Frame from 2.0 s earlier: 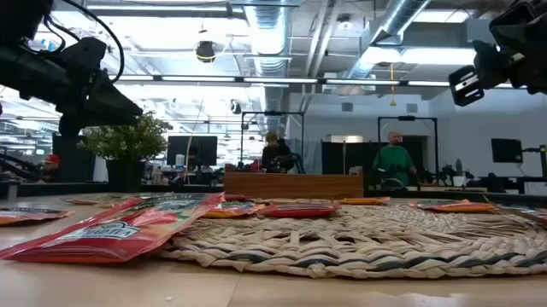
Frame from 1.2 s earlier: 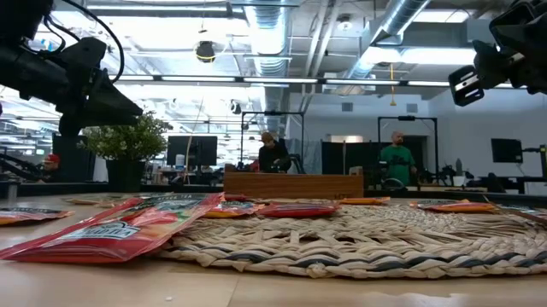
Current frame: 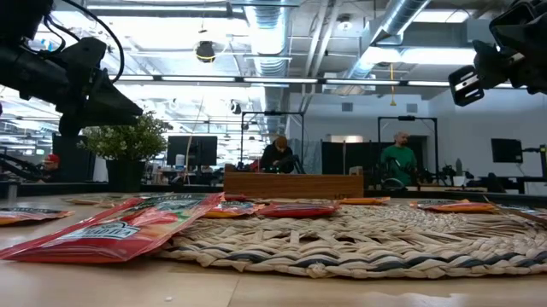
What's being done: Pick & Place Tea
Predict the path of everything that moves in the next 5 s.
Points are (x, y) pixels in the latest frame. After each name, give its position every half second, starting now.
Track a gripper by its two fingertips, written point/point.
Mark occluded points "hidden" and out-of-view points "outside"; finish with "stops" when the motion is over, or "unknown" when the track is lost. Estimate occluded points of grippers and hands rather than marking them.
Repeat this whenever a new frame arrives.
robot's right gripper: (491, 36)/(474, 47) (491, 35)/(474, 46) (485, 37)/(469, 47) (425, 67)/(420, 74) (423, 67)/(419, 75) (418, 71)/(416, 81) (430, 12)/(427, 22) (432, 101)/(434, 107) (458, 140)/(459, 144) (457, 158)/(454, 164) (467, 189)/(462, 191)

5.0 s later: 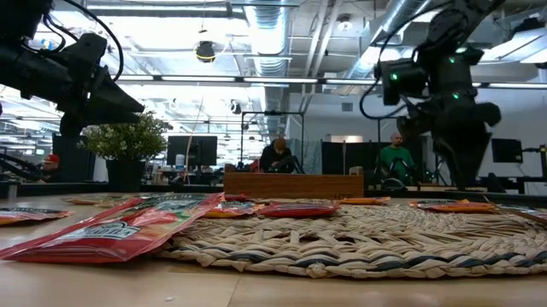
tan tea packet: (460, 201) (460, 201) (460, 201) (459, 201) (457, 201) (456, 200) (450, 194) (396, 142) (354, 116) (336, 126) (335, 147)
robot's left gripper: (140, 118)/(144, 109) (140, 118)/(144, 109) (140, 118)/(144, 109) (140, 118)/(144, 110) (140, 118)/(144, 109) (140, 118)/(144, 110) (140, 118)/(144, 109) (140, 118)/(144, 110) (141, 110)/(141, 99) (137, 112)/(135, 100) (135, 120)/(134, 109)
robot's right gripper: (467, 189)/(462, 191) (480, 205)/(472, 206) (461, 194)/(456, 196) (451, 214)/(445, 212) (450, 215)/(446, 213) (447, 214)/(447, 214) (437, 190)/(437, 190) (383, 136)/(383, 136) (346, 106)/(346, 106) (316, 123)/(316, 123) (320, 141)/(320, 141)

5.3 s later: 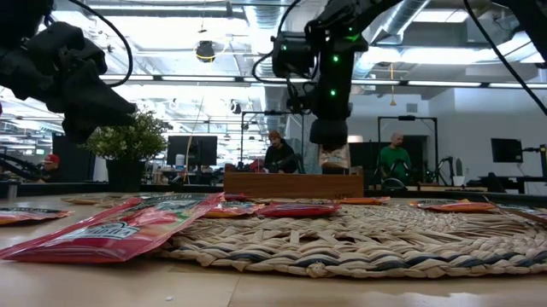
tan tea packet: (334, 159) (332, 167) (329, 174) stops
robot's right gripper: (328, 148)/(328, 148) (326, 154)/(326, 154) (320, 159)/(320, 159) (320, 158)/(320, 158) (323, 159)/(323, 159) (323, 165)/(323, 163) (324, 165)/(323, 162) (323, 166)/(323, 162) (328, 166)/(328, 162) stops

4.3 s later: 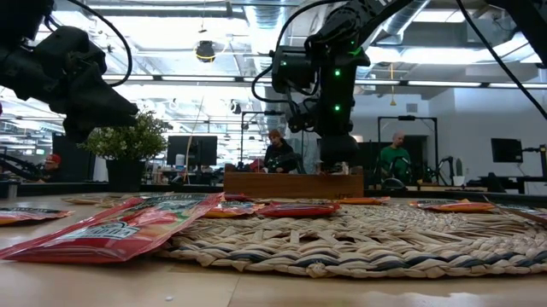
robot's right gripper: (329, 166)/(328, 162) (328, 166)/(327, 162) (328, 161)/(326, 150) (331, 126)/(329, 112) (386, 81)/(382, 80) (442, 80)/(425, 79) (521, 119)/(493, 116) (512, 163)/(490, 162) (484, 172)/(466, 174) (521, 140)/(480, 154) (520, 171)/(467, 175)

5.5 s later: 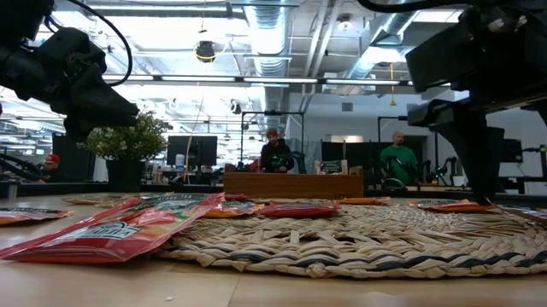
tan tea packet: (526, 212) (528, 213) (530, 214) (533, 216) (534, 217) (535, 217) (535, 217) (535, 218) (534, 221) stops
robot's right gripper: outside/(488, 205) (540, 210)/(503, 206) (541, 210)/(509, 207) (544, 206)/(511, 207) (545, 205)/(514, 207) (528, 200)/(496, 200) (528, 202)/(495, 202) outside/(510, 211) outside/(512, 229) (540, 232)/(520, 230) (528, 231)/(526, 231)

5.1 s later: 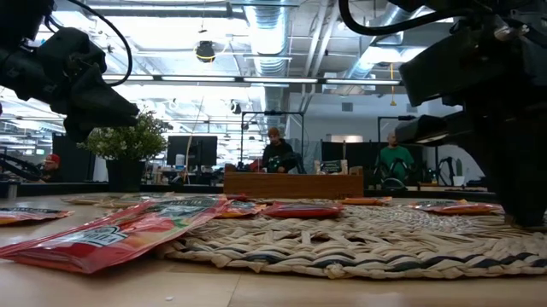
tan tea packet: (530, 220) (448, 182) (367, 144) (335, 136) (336, 147) (336, 152) (336, 155) (337, 156) (339, 159) (330, 175) (329, 177)
robot's right gripper: (526, 227)/(525, 227) (463, 152)/(463, 152) (344, 100)/(344, 100) (338, 116)/(338, 116) (339, 128)/(339, 128) (340, 134)/(340, 134) (338, 136)/(338, 136) (340, 138)/(340, 138) stops

